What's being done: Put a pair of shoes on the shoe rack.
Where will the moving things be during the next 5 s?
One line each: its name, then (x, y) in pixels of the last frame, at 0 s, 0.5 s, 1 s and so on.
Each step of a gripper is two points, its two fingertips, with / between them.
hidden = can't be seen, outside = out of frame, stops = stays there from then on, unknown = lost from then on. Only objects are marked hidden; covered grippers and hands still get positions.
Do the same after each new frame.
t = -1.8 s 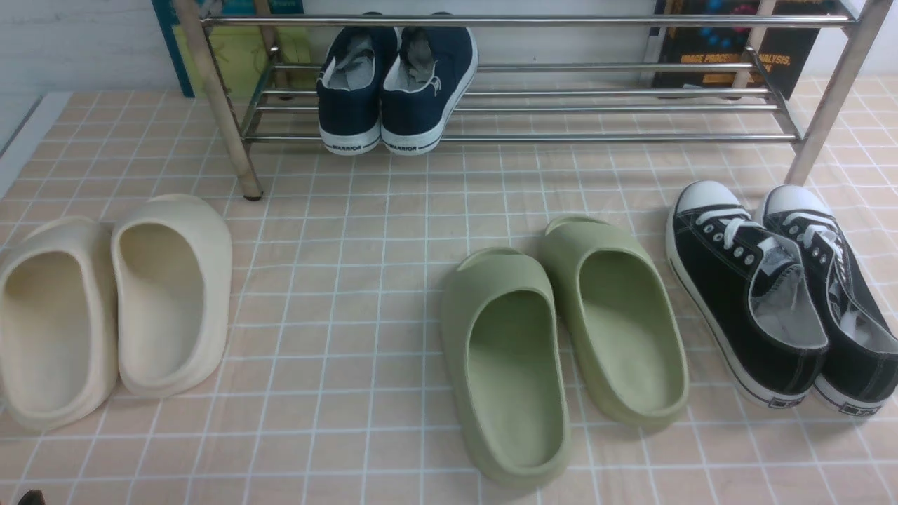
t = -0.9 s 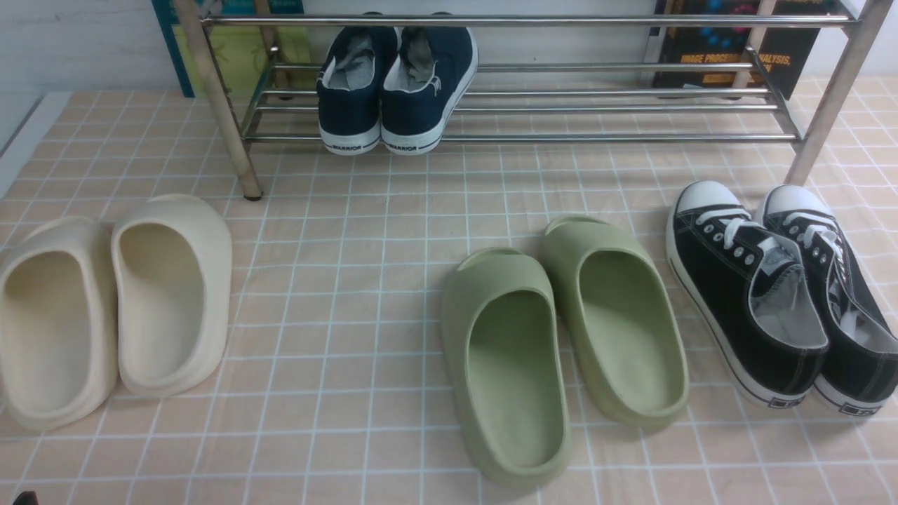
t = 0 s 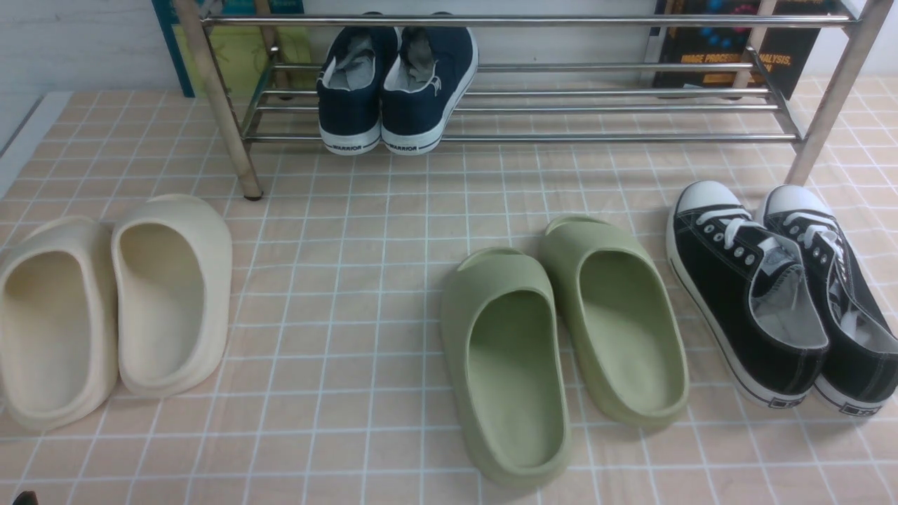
black canvas sneaker: (745, 293) (745, 293) (745, 293) (745, 293) (745, 293) (745, 293) (745, 293) (732, 253) (711, 185) (679, 124) (656, 107)
robot's right gripper: outside outside outside outside outside (796, 324)/(807, 320) (748, 344)/(788, 325) (761, 342)/(763, 341) (735, 205)/(737, 204) (670, 167)/(672, 167) (649, 137)/(652, 136)

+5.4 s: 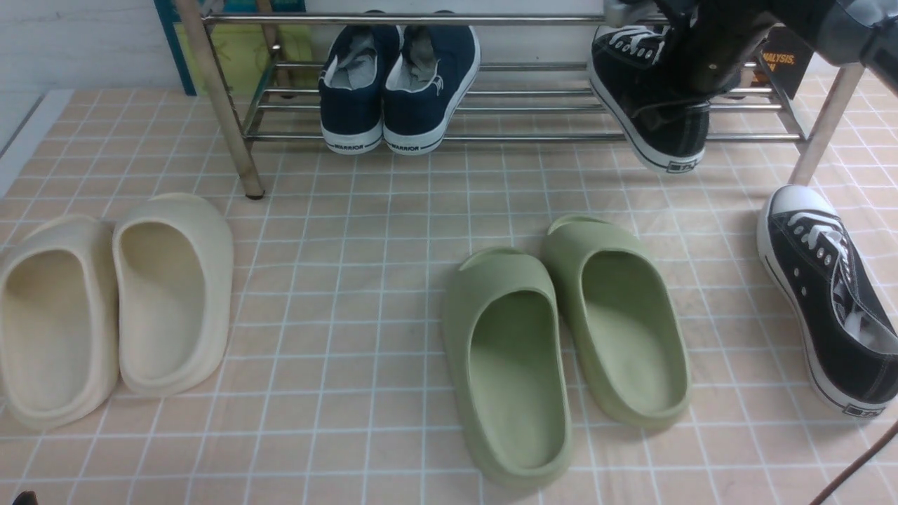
black canvas sneaker: (831, 299) (831, 299) (831, 299) (831, 299) (821, 249) (812, 165) (788, 126) (741, 91) (723, 86) stops
robot's right gripper: (645, 127)/(677, 111) (714, 134)/(761, 116) (811, 365)/(864, 346) (791, 365)/(835, 349) (822, 334)/(825, 333) (833, 184)/(835, 183) (796, 171)/(798, 170) (736, 117)/(738, 116) (707, 100)/(739, 86) (768, 24)/(820, 4) outside

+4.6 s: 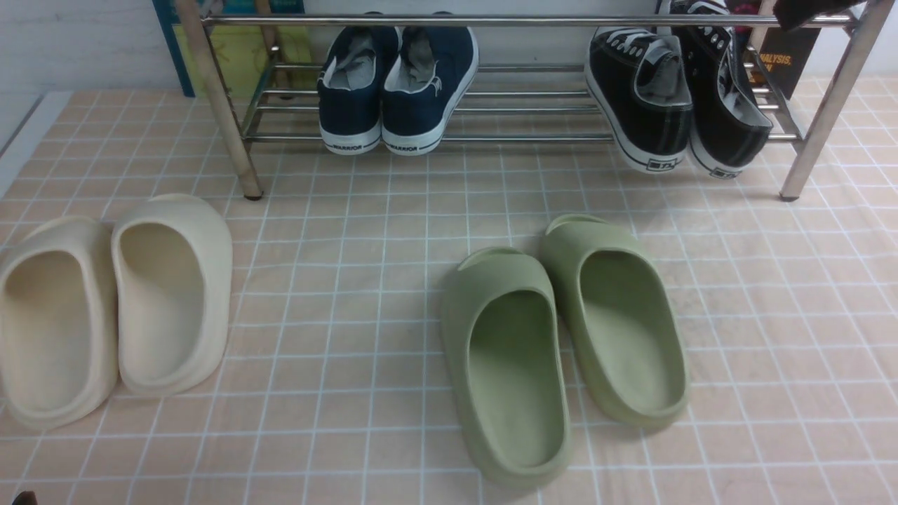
robot's right gripper: (778, 13)/outside outside outside outside outside outside outside stops

